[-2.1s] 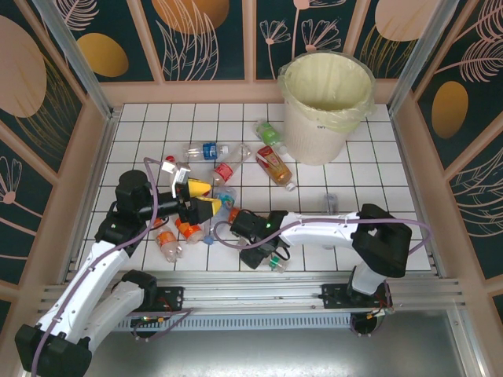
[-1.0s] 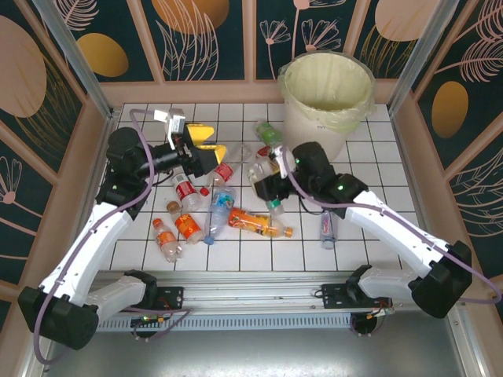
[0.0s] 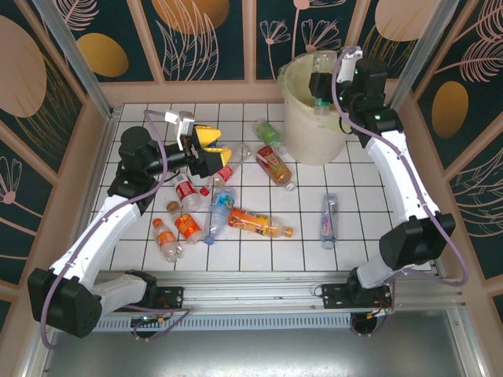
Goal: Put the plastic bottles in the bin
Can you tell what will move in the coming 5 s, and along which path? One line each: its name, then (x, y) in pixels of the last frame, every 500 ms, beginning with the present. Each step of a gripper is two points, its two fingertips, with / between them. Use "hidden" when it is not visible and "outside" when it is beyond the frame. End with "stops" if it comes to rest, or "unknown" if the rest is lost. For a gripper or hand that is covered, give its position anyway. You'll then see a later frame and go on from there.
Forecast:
left gripper: (222, 133)/(232, 152) (222, 134)/(232, 153) (222, 135)/(233, 153) (222, 137)/(233, 154) (220, 136)/(233, 153) (215, 134)/(230, 154) (209, 133)/(226, 155) (205, 132)/(223, 156) (206, 133)/(224, 156) (209, 134)/(225, 157) (211, 135)/(227, 157)
right gripper: (313, 82)/(333, 80) (310, 82)/(332, 79) (307, 82)/(332, 79) (303, 82)/(331, 78) (311, 73)/(337, 70) (282, 123)/(306, 118) (251, 162)/(274, 155) (240, 175)/(260, 165) (261, 174)/(279, 163) (267, 174)/(284, 163) (268, 173)/(284, 163)

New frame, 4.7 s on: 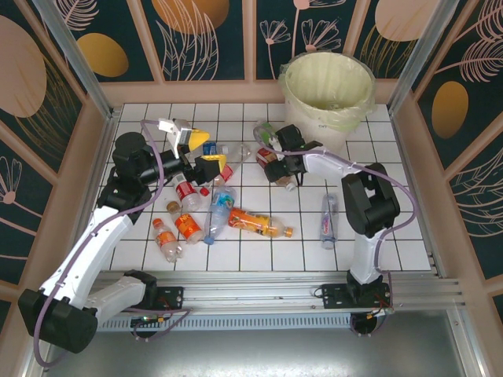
amber bottle with red and gold label: (275, 167) (275, 167) (273, 168) (270, 136) (273, 104) (305, 75) (337, 61) (339, 71) (338, 84) (326, 108) (318, 108)
right gripper: (267, 174)/(284, 163) (268, 173)/(283, 163) (267, 173)/(281, 163) (264, 145)/(280, 135) (267, 117)/(285, 107) (297, 90)/(316, 84) (325, 74)/(345, 71) (327, 81)/(347, 79) (328, 84)/(350, 82) (327, 82)/(352, 80) (321, 109)/(348, 108)

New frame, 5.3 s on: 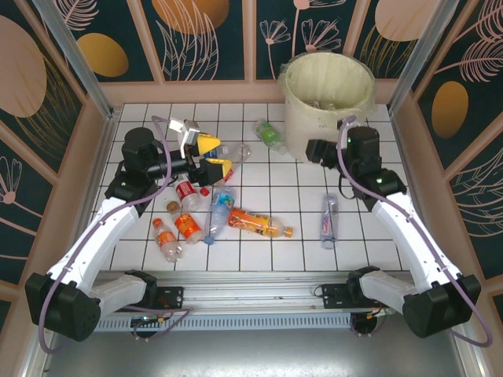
slim clear bottle with purple-blue label: (329, 221) (329, 221) (327, 219) (326, 216) (325, 214) (318, 184) (318, 145) (323, 112) (328, 79) (330, 58) (322, 83)
left gripper: (220, 141)/(232, 162) (237, 154)/(244, 174) (245, 162)/(251, 181) (253, 171)/(259, 189) (261, 179)/(266, 197) (253, 166)/(263, 188) (240, 157)/(255, 181) (233, 152)/(250, 175) (229, 148)/(245, 169) (225, 146)/(242, 164) (227, 147)/(243, 165)
right gripper: (307, 149)/(332, 149) (314, 192)/(337, 196) (315, 198)/(336, 201) (316, 204)/(334, 207) (317, 210)/(332, 212) (310, 182)/(327, 182) (309, 149)/(328, 147) (313, 118)/(332, 116) (318, 88)/(337, 87) (319, 67)/(338, 66) (308, 79)/(332, 77)

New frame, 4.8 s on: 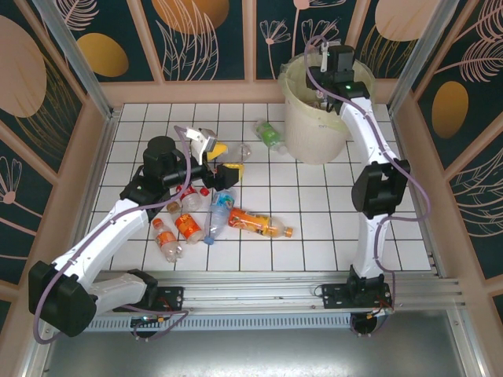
slim clear bottle with purple-blue label: (321, 71) (324, 97) (328, 101) hidden (328, 101) stops
white-capped bottle with dark blue label: (206, 152) (206, 152) (206, 152) (206, 152) (206, 152) (206, 152) (206, 152) (207, 151) (207, 152) (207, 152) (217, 128)
left gripper: (227, 147)/(243, 165) (227, 147)/(243, 165) (227, 147)/(243, 166) (222, 146)/(242, 162) (215, 148)/(233, 162) (209, 148)/(222, 160) (204, 145)/(212, 159) (205, 144)/(213, 157) (203, 145)/(215, 153) (202, 145)/(215, 152) (213, 120)/(226, 127)
right gripper: (310, 78)/(330, 77) (306, 79)/(333, 78) (307, 79)/(334, 77) (299, 103)/(325, 99) (286, 156)/(305, 147) (287, 189)/(304, 179) (288, 200)/(306, 190) (289, 201)/(307, 191) (289, 200)/(308, 190) (290, 200)/(309, 190) (303, 201)/(324, 189)

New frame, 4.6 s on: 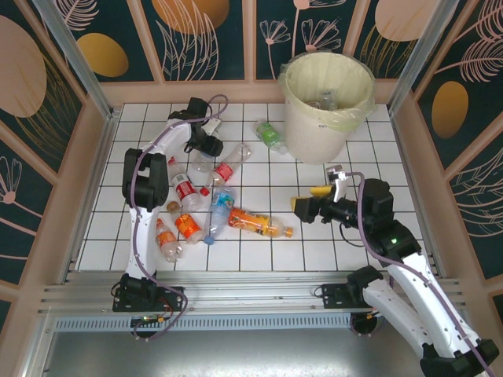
white-capped bottle with dark blue label: (207, 152) (220, 122) (234, 93) (264, 68) (296, 62) (307, 73) hidden hidden hidden hidden hidden
left gripper: (202, 145)/(215, 152) (216, 114)/(229, 121) (230, 84)/(242, 89) (259, 58)/(272, 63) (288, 55)/(303, 57) (297, 64)/(312, 67) (293, 61)/(311, 67) (288, 58)/(309, 68) (278, 64)/(302, 77) (248, 104)/(273, 119) (222, 163)/(240, 176)
right gripper: (291, 200)/(310, 190) (307, 201)/(327, 188) (322, 202)/(345, 187) (329, 202)/(353, 186) (330, 202)/(354, 187) (330, 201)/(354, 187) (328, 198)/(352, 185) (326, 196)/(350, 184) (321, 189)/(345, 180) (304, 170)/(329, 167) (289, 180)/(311, 170)

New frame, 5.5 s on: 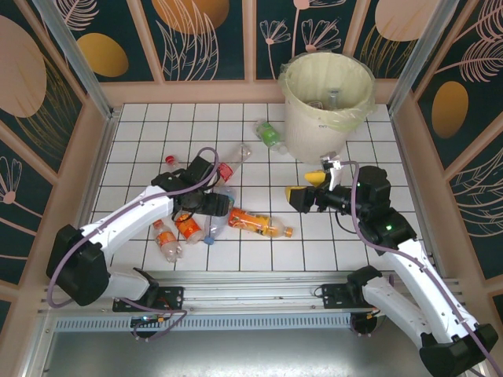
blue-capped water bottle with light blue label: (219, 214) (221, 211) (221, 208) (229, 187) (244, 171) (256, 172) (261, 173) (279, 148) (308, 106) (323, 64) (316, 64)
left gripper: (211, 198)/(230, 204) (212, 203)/(231, 209) (212, 207)/(230, 213) (220, 189)/(236, 195) (235, 178)/(252, 185) (246, 179)/(263, 189) (250, 178)/(268, 193) (239, 168)/(260, 185) (221, 151)/(244, 172) (212, 151)/(237, 174) (211, 152)/(235, 174)
right gripper: (286, 188)/(305, 175) (286, 189)/(305, 176) (286, 189)/(304, 176) (283, 175)/(294, 173) (269, 164)/(274, 169) (256, 165)/(265, 171) (253, 167)/(264, 173) (270, 144)/(284, 149) (297, 106)/(316, 111) (310, 62)/(331, 69) (303, 62)/(325, 66)

